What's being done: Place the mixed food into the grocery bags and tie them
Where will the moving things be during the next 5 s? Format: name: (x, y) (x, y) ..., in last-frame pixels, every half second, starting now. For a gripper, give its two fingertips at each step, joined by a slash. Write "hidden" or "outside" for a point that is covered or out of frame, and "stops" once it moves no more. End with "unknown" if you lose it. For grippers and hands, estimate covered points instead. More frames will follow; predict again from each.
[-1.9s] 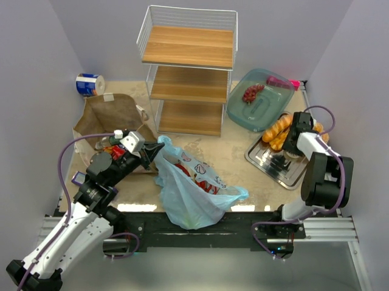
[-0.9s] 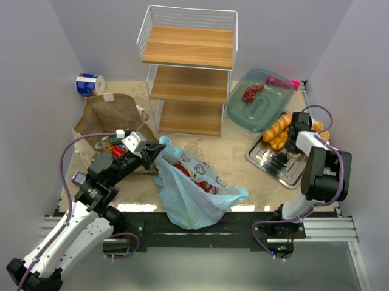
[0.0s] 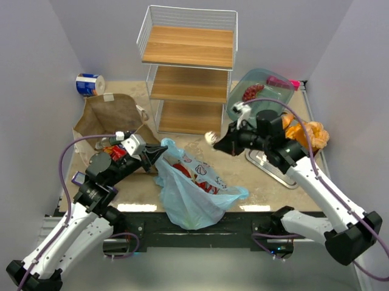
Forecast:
small white frosted pastry: (211, 138) (179, 176) hidden hidden hidden hidden hidden hidden hidden hidden hidden
large round orange bread: (311, 138) (311, 138) (311, 138) (311, 138) (311, 138) (311, 138) (305, 135) (261, 120) (218, 145) (192, 177) (182, 185)
robot's right gripper: (215, 146)/(216, 146) (183, 180)/(183, 180) (181, 180)/(182, 180) (186, 176)/(198, 167) (259, 119)/(280, 122) (293, 124)/(315, 131) (306, 135)/(308, 135) (303, 103)/(305, 104) (211, 149)/(211, 148) (192, 185)/(193, 184) (177, 193)/(178, 192)

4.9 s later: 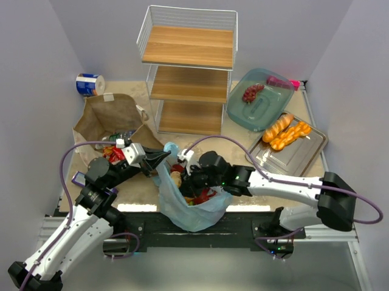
light blue plastic bag: (192, 194) (191, 191) (190, 189) (190, 189) (190, 189) (190, 189) (204, 173) (211, 168) (211, 168) (210, 167) (205, 173)
large round orange bread: (182, 186) (179, 185) (178, 185) (179, 184) (179, 184) (179, 184) (195, 176) (201, 176) (201, 176) (201, 175) hidden
red toy lobster: (193, 186) (193, 186) (193, 184) (193, 181) (193, 181) (193, 181) (205, 167) (212, 162) (212, 162) (212, 162) (204, 164)
robot's left gripper: (170, 150)/(170, 150) (167, 147)/(167, 147) (166, 146)/(166, 146) (166, 146)/(166, 146) (166, 146)/(166, 146) (166, 147)/(166, 147) (166, 143)/(166, 143) (163, 143)/(174, 158) (173, 131)/(185, 148) (177, 153)/(177, 153) (151, 128)/(151, 128)
robot's right gripper: (177, 193)/(178, 192) (172, 193)/(182, 182) (201, 181)/(220, 176) (223, 193)/(242, 195) (228, 183)/(249, 186) (231, 190)/(241, 191) (232, 126)/(232, 126) (234, 143)/(234, 143) (231, 149)/(231, 149) (234, 149)/(234, 149) (253, 123)/(253, 123)

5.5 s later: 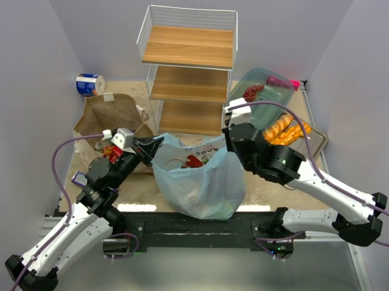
light blue plastic bag: (199, 178) (204, 158) (202, 161) (202, 161) (202, 161) (203, 160) (205, 159) (209, 152) (206, 155) stops
red toy lobster: (196, 166) (197, 147) (196, 153) (196, 153) (196, 153) (197, 153) (202, 153) hidden hidden hidden hidden
robot's left gripper: (162, 136)/(162, 136) (163, 133)/(163, 133) (154, 115)/(172, 130) (138, 93)/(160, 103) (133, 103)/(155, 110) (133, 103)/(154, 111) (133, 103)/(155, 111) (156, 110)/(169, 131) (176, 117)/(179, 138) (191, 120)/(192, 138) (195, 130)/(196, 130)
robot's right gripper: (229, 128)/(229, 128) (251, 119)/(251, 119) (230, 112)/(256, 102) (165, 143)/(181, 122) (158, 151)/(179, 137) (149, 158)/(171, 144) (159, 149)/(167, 144) (182, 115)/(182, 115) (178, 123)/(178, 123) (175, 125)/(175, 125) (174, 124)/(183, 110)

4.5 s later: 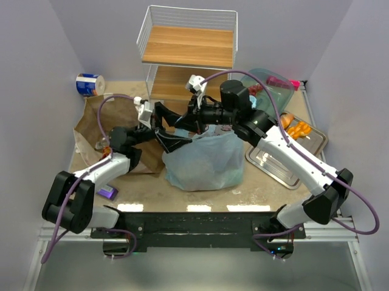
light blue plastic bag: (205, 155) (205, 156) (207, 152) (209, 144) (212, 135) (206, 146) (201, 158) (201, 162) stops
red toy lobster: hidden hidden hidden hidden (198, 125) (201, 141) (204, 153) (206, 156) stops
robot's left gripper: (190, 120)/(192, 139) (196, 129)/(196, 130) (186, 127)/(186, 127) (185, 129)/(185, 129) (169, 117)/(169, 117) (171, 125)/(171, 125) (190, 131)/(190, 131) (185, 137)/(185, 137) (187, 142)/(187, 142) stops
robot's right gripper: (175, 125)/(175, 124) (173, 125)/(181, 112) (232, 94)/(257, 89) (243, 96)/(259, 93) (263, 84)/(263, 84) (242, 120)/(242, 120) (205, 139)/(206, 136) (197, 127)/(203, 119) (183, 138)/(186, 131) (185, 142)/(188, 132) (184, 140)/(184, 139)

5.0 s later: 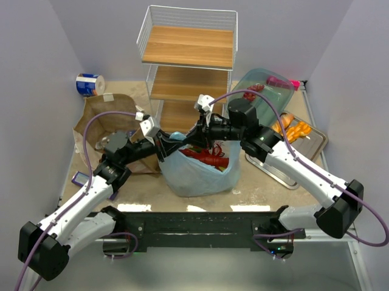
red toy lobster: (207, 158) (207, 159) (210, 160) (213, 161) (214, 162) (215, 162) (215, 162) (215, 162) (214, 162) (213, 162) (211, 158)
robot's left gripper: (186, 142)/(186, 142) (185, 138)/(188, 146) (186, 137)/(191, 148) (184, 134)/(190, 153) (192, 127)/(195, 148) (182, 123)/(188, 144) (191, 129)/(194, 146) (192, 146)/(192, 146) (190, 147)/(190, 147) (190, 147)/(190, 147) (185, 140)/(185, 140)
robot's right gripper: (184, 141)/(184, 139) (186, 137)/(186, 137) (186, 130)/(186, 130) (186, 126)/(186, 126) (186, 128)/(186, 128) (186, 128)/(186, 128) (186, 128)/(186, 128) (188, 123)/(189, 121) (232, 123)/(252, 113) (230, 130)/(238, 125) (223, 119)/(223, 119)

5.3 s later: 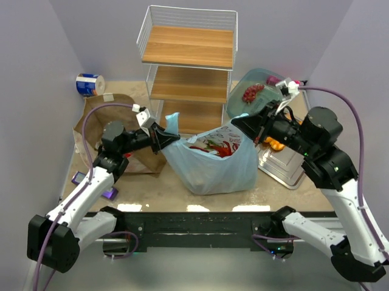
light blue plastic bag: (213, 160) (194, 161) (193, 161) (194, 160) (194, 162) (193, 162) (194, 164) stops
red toy lobster: (212, 152) hidden hidden hidden hidden hidden hidden hidden (197, 160) stops
robot's left gripper: (179, 136)/(179, 136) (172, 124)/(172, 124) (171, 125)/(171, 125) (171, 126)/(171, 126) (171, 126)/(171, 126) (171, 126)/(171, 126) (182, 134)/(182, 134) (195, 147)/(195, 147) (192, 146)/(192, 146) stops
robot's right gripper: (234, 119)/(234, 119) (221, 129)/(222, 128) (222, 126)/(238, 105) (221, 126)/(234, 103) (220, 143)/(224, 118) (221, 149)/(225, 125) (221, 131)/(221, 131) (194, 138)/(195, 136) (219, 134)/(227, 113) (220, 147)/(225, 125) (217, 136)/(217, 136)

